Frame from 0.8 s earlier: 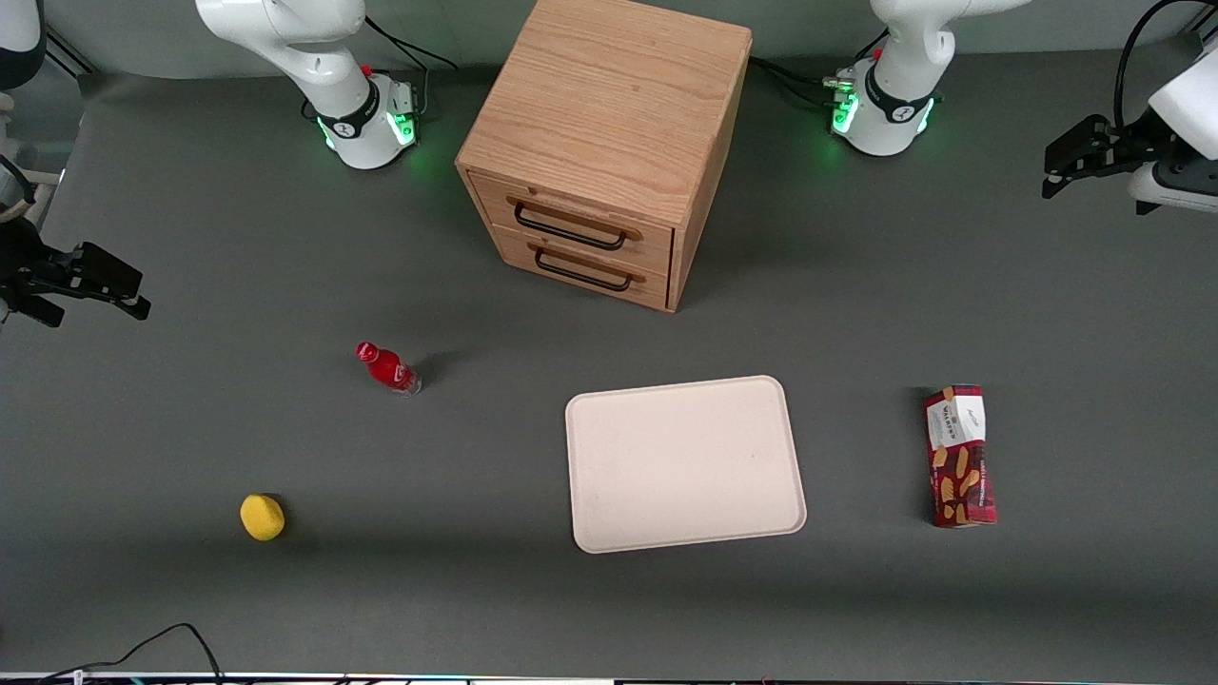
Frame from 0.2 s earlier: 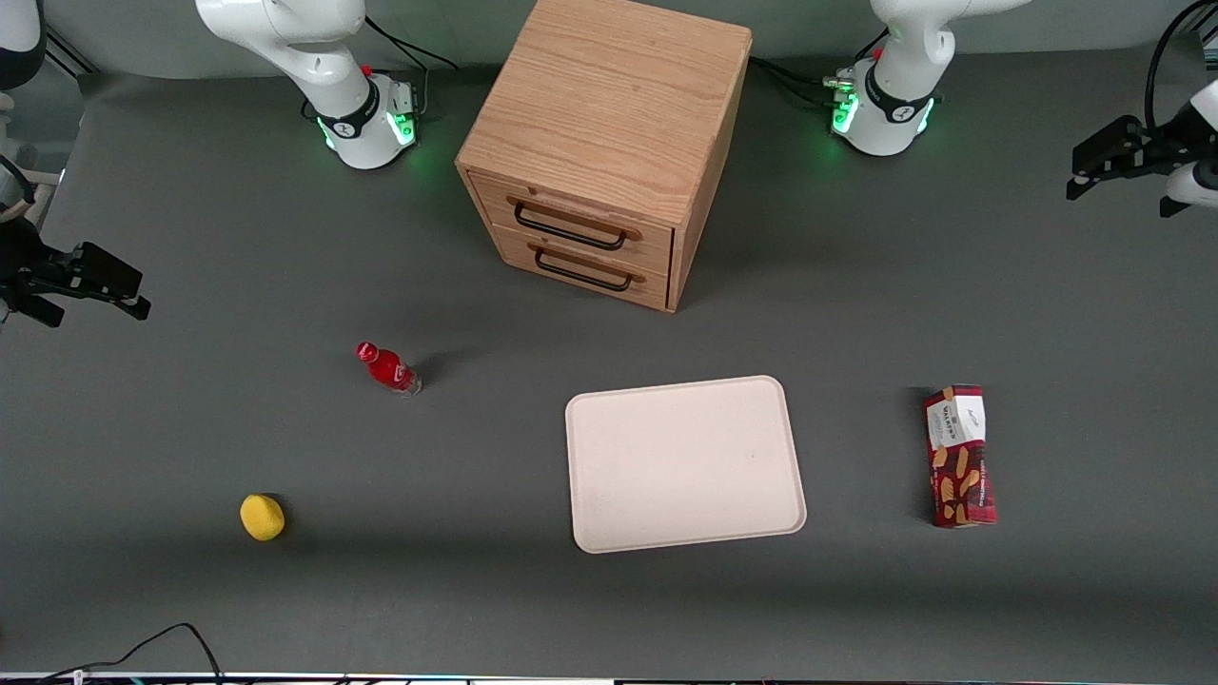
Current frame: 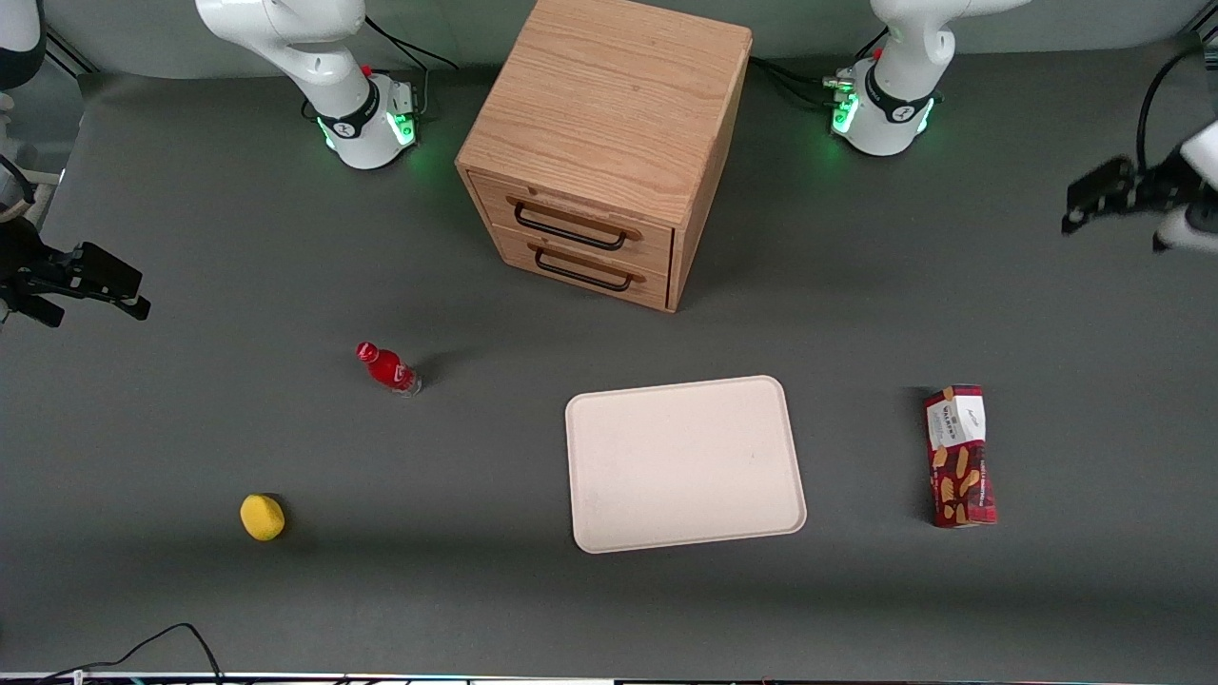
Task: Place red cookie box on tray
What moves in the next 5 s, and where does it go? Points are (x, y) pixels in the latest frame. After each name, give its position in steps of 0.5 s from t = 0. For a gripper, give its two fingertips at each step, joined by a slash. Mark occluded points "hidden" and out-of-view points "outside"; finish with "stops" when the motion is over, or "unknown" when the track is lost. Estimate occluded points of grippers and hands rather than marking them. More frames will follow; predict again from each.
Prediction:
red cookie box: (959, 457) (959, 457) (959, 457) (964, 458) (975, 455) (973, 416) (851, 393) (781, 428) (769, 442) stops
gripper: (1066, 227)/(1151, 243) (1013, 389)/(1084, 403) (970, 465)/(1032, 477) (948, 475)/(995, 485) (971, 482)/(979, 483) (987, 434)/(994, 435) (845, 414)/(852, 414) (775, 458)/(781, 458) (772, 461)/(777, 460) (770, 464)/(779, 463) (770, 473)/(822, 465)

